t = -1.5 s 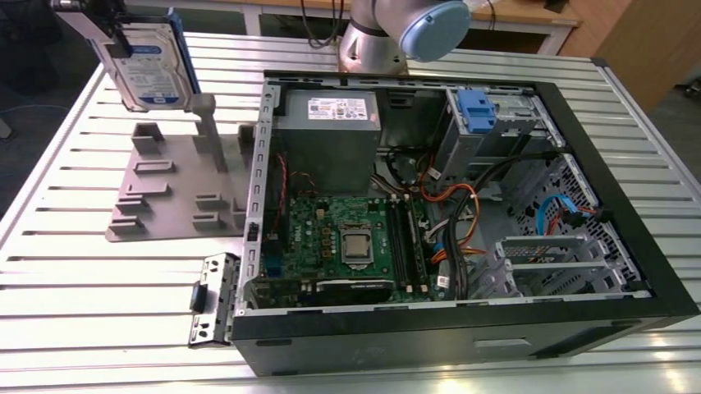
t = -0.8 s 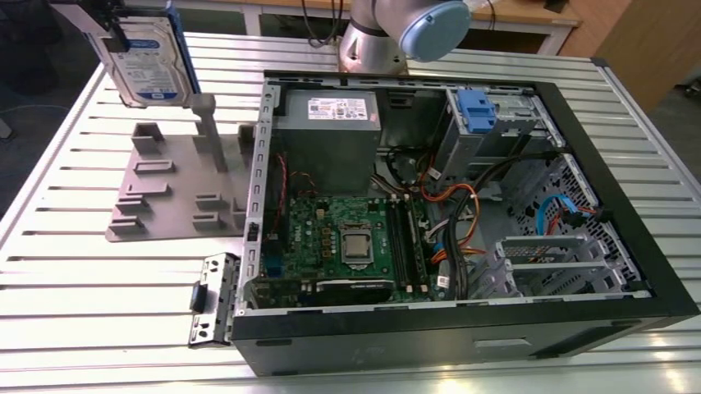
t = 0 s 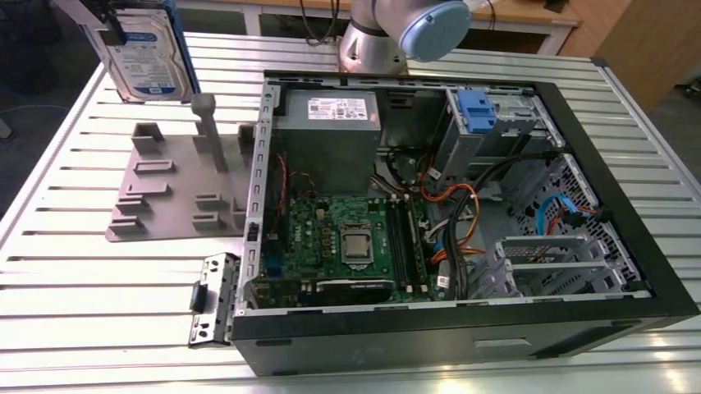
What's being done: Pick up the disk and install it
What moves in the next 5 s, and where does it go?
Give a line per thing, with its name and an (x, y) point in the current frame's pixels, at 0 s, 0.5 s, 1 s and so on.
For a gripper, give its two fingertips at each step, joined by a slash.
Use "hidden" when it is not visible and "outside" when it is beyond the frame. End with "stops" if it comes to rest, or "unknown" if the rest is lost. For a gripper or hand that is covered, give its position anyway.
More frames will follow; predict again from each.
hard disk in blue caddy: (143, 54) (142, 49) (140, 45) (139, 42) (138, 39) (137, 37) (136, 34) (135, 31) (133, 28) stops
gripper: (122, 29)/(117, 42) (120, 24)/(114, 37) (118, 19)/(112, 33) (117, 16)/(111, 29) (116, 13)/(110, 26) (114, 10)/(108, 23) (113, 7)/(107, 20) (111, 3)/(105, 16) outside/(103, 12) outside/(101, 8) outside/(100, 5)

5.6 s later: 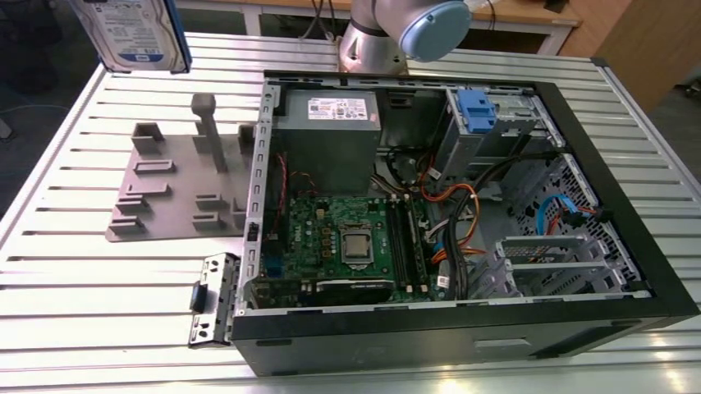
hard disk in blue caddy: (130, 20) (129, 17) (129, 15) (128, 12) (127, 10) (126, 8) (125, 7) stops

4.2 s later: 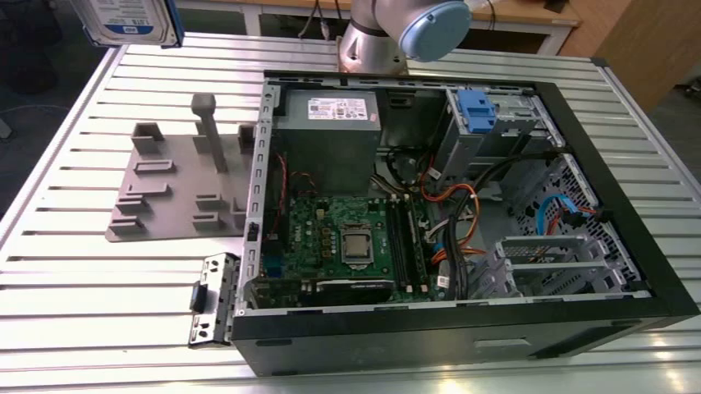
hard disk in blue caddy: (124, 4) (124, 4) (123, 3) (123, 3) (123, 2) (126, 2) (129, 2) (133, 1) (137, 1) (148, 1) (165, 1)

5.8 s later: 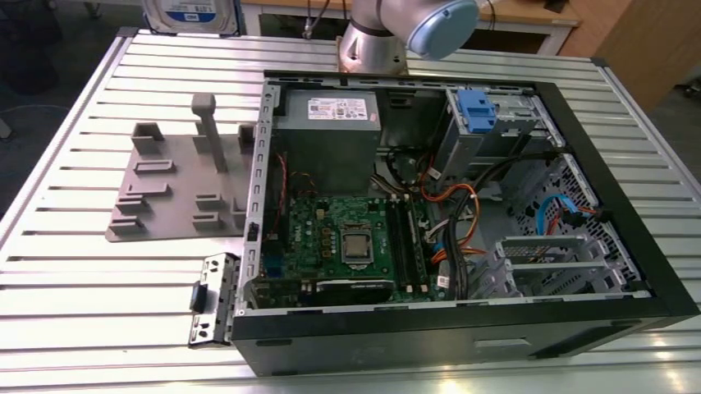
hard disk in blue caddy: (189, 1) (202, 1) (214, 2) (227, 2) (238, 2) (251, 2) (266, 2) (281, 2) (299, 2) (316, 2) (334, 2)

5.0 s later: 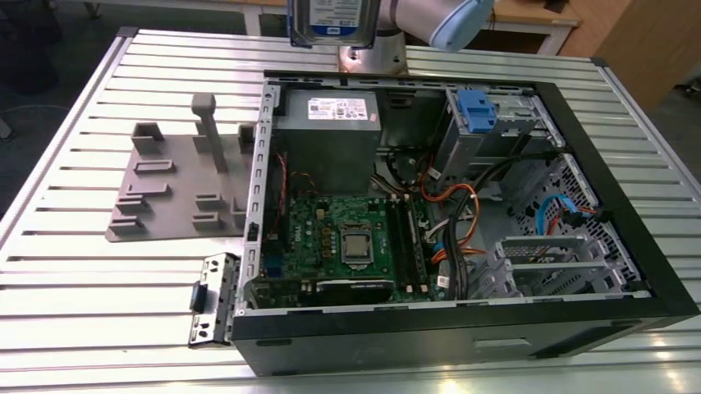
hard disk in blue caddy: (334, 2) (351, 3) (366, 3) (383, 3) (391, 4) (396, 5) (397, 6) (398, 7) stops

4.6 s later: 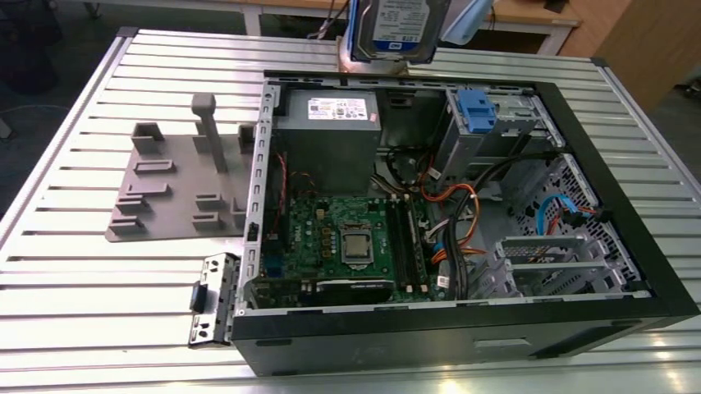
hard disk in blue caddy: (400, 10) (400, 11) (401, 13) (402, 14) (402, 16) (403, 17) (404, 19) (405, 20) stops

